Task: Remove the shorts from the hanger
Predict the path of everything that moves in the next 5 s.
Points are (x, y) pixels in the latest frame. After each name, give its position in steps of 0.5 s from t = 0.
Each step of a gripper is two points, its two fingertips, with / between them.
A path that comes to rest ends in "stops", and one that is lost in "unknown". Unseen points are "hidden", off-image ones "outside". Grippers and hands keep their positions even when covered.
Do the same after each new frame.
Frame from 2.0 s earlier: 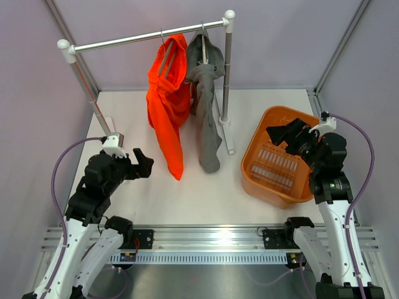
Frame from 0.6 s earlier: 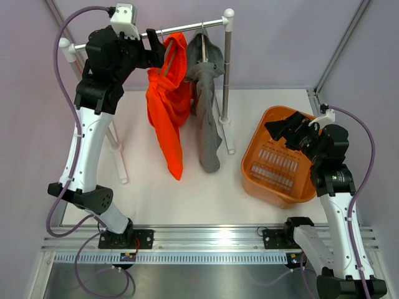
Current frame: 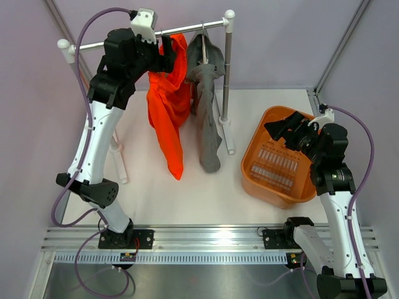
orange shorts: (169, 100) (170, 100) (168, 100) (167, 101) (162, 104) (159, 116) (160, 147) (167, 175) (170, 181) stops
grey hanger: (166, 60) (167, 60) (166, 62) (164, 64) (158, 66) (154, 82) (156, 123) (164, 157) (169, 165) stops
robot's left gripper: (154, 51)/(176, 55) (160, 55)/(177, 59) (166, 58)/(167, 58) (165, 59)/(166, 59) (158, 59)/(159, 59) (156, 78)/(156, 78) (166, 117)/(166, 118) (174, 150)/(175, 151) (179, 154)/(180, 154) stops
robot's right gripper: (267, 124)/(281, 132) (266, 124)/(281, 132) (266, 124)/(281, 131) (265, 122)/(280, 129) (264, 122)/(278, 128) (263, 124)/(278, 128) (258, 132)/(272, 133) (229, 150)/(242, 144) (205, 150)/(221, 145) (199, 144)/(212, 140) (204, 140)/(206, 139)

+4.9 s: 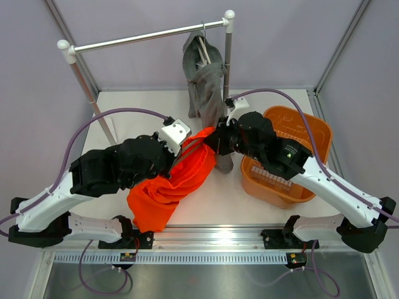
orange shorts: (170, 181) (170, 181) (171, 180) (172, 180) (173, 182) (172, 179) (178, 175) (181, 175) (184, 171) (178, 180) (171, 182)
grey hanger: (170, 164) (170, 164) (171, 164) (170, 159) (174, 156) (172, 149) (177, 144) (181, 146) (168, 131) (161, 115) (154, 93)
robot's left gripper: (180, 154)/(181, 154) (181, 153)/(181, 154) (182, 155)/(183, 156) (175, 158)/(175, 159) (172, 155)/(172, 156) (162, 144)/(163, 145) (166, 141)/(166, 141) (170, 147)/(170, 148) (158, 140)/(158, 140) (157, 128)/(158, 128) (148, 104)/(149, 104)
robot's right gripper: (206, 139)/(206, 139) (200, 143)/(205, 142) (219, 135)/(219, 135) (228, 127)/(228, 127) (225, 136)/(225, 136) (209, 129)/(209, 129) (208, 123)/(208, 123) (220, 126)/(220, 126) (227, 120)/(227, 120) (197, 147)/(197, 147) (190, 160)/(190, 160)

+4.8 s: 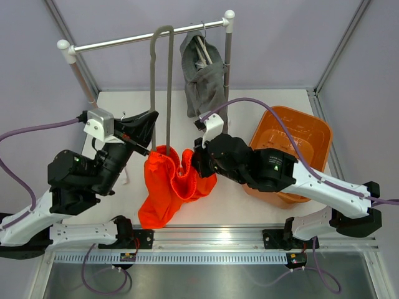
orange shorts: (173, 183) (169, 181) (171, 181) (163, 203) (197, 175) (324, 123) (321, 133) (294, 128) (287, 145) (281, 157) (281, 158)
grey hanger: (161, 97) (143, 87) (146, 89) (142, 85) (130, 86) (137, 100) (150, 106) (157, 111) (158, 125) (165, 146) (182, 170)
robot's left gripper: (155, 111)/(156, 111) (140, 108)/(140, 108) (145, 117)/(146, 118) (146, 112)/(147, 113) (126, 101)/(127, 102) (136, 114)/(137, 115) (148, 118)/(149, 118) (154, 121)/(154, 122) (150, 130)/(151, 130) (160, 151)/(161, 151) (184, 173)/(184, 174)
robot's right gripper: (190, 159)/(190, 159) (193, 158)/(193, 158) (197, 156)/(197, 156) (161, 193)/(161, 193) (213, 134)/(213, 134) outside (349, 58)/(349, 58) (346, 59)/(346, 59) (307, 108)/(307, 108) (286, 129)/(304, 135) (254, 118)/(271, 118)

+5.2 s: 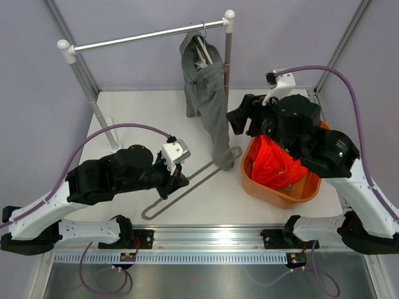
grey hanger: (190, 182) (180, 183) (170, 182) (160, 173) (141, 146) (134, 114) (133, 80) (132, 68) (131, 67) (130, 68) (127, 70)
robot's left gripper: (188, 182)/(189, 182) (188, 178)/(188, 179) (173, 173)/(173, 174) (167, 168)/(168, 168) (146, 136)/(147, 137) (139, 98)/(139, 98) (132, 66)/(133, 66) (134, 54)/(134, 54) (130, 56)/(130, 56) (128, 58)/(129, 58) (125, 59)/(127, 59)
robot's right gripper: (228, 114)/(247, 111) (207, 134)/(226, 129) (207, 140)/(225, 136) (221, 127)/(243, 125) (268, 115)/(294, 117) (267, 106)/(294, 108) (265, 101)/(289, 104) (262, 99)/(285, 101) (261, 99)/(284, 101) stops

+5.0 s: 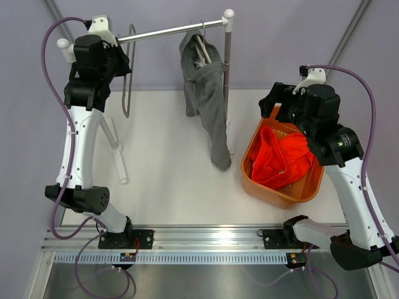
grey shorts: (207, 95) (207, 95) (207, 95) (207, 95) (207, 95) (207, 92) (205, 84) (198, 91) (184, 95) (179, 106) (172, 129)
cream hanger: (204, 53) (204, 53) (204, 53) (204, 53) (204, 53) (204, 50) (204, 43) (191, 48) (182, 55) (177, 70) (174, 97)
robot's left gripper: (125, 59)/(127, 59) (114, 61)/(118, 60) (112, 58)/(117, 58) (179, 49)/(192, 49) (187, 40)/(205, 39) (198, 45)/(214, 44) (203, 48)/(207, 47) (189, 52)/(190, 52) (181, 51)/(182, 51) (178, 61)/(179, 61) (177, 86)/(179, 86)
robot's right gripper: (261, 102)/(284, 104) (262, 103)/(286, 105) (265, 104)/(289, 106) (264, 105)/(288, 107) (264, 108)/(288, 110) (264, 109)/(288, 111) (263, 110)/(287, 111) (263, 109)/(287, 110) (262, 108)/(286, 109) (262, 108)/(286, 110) (242, 113)/(263, 111)

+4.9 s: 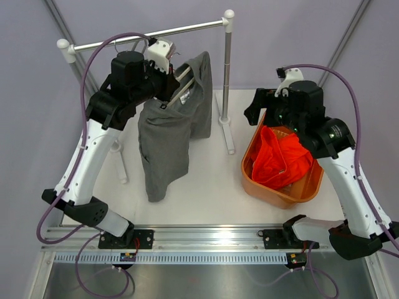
grey shorts: (172, 126) (174, 148) (175, 154) (176, 154) (175, 154) (177, 150) (174, 156) (175, 157) (169, 173) (168, 189) (250, 116)
cream hanger: (173, 93) (178, 121) (180, 125) (181, 125) (178, 127) (179, 125) (176, 127) (178, 116) (182, 95) (176, 71) (170, 84)
robot's left gripper: (178, 83)/(179, 84) (182, 115)/(183, 115) (185, 119)/(186, 119) (185, 120)/(186, 120) (180, 123)/(181, 124) (179, 128)/(180, 129) (177, 130)/(177, 130) (175, 120)/(176, 121) (179, 97)/(180, 97) (173, 70)/(174, 71) (168, 85)/(169, 85)
robot's right gripper: (246, 112)/(267, 111) (213, 120)/(232, 115) (199, 119)/(218, 113) (205, 113)/(213, 111) (220, 99)/(221, 99) (229, 92)/(230, 92) (225, 102)/(226, 102) (223, 112)/(223, 112) (181, 149)/(181, 149) (185, 155)/(185, 154) (277, 61)/(278, 61)

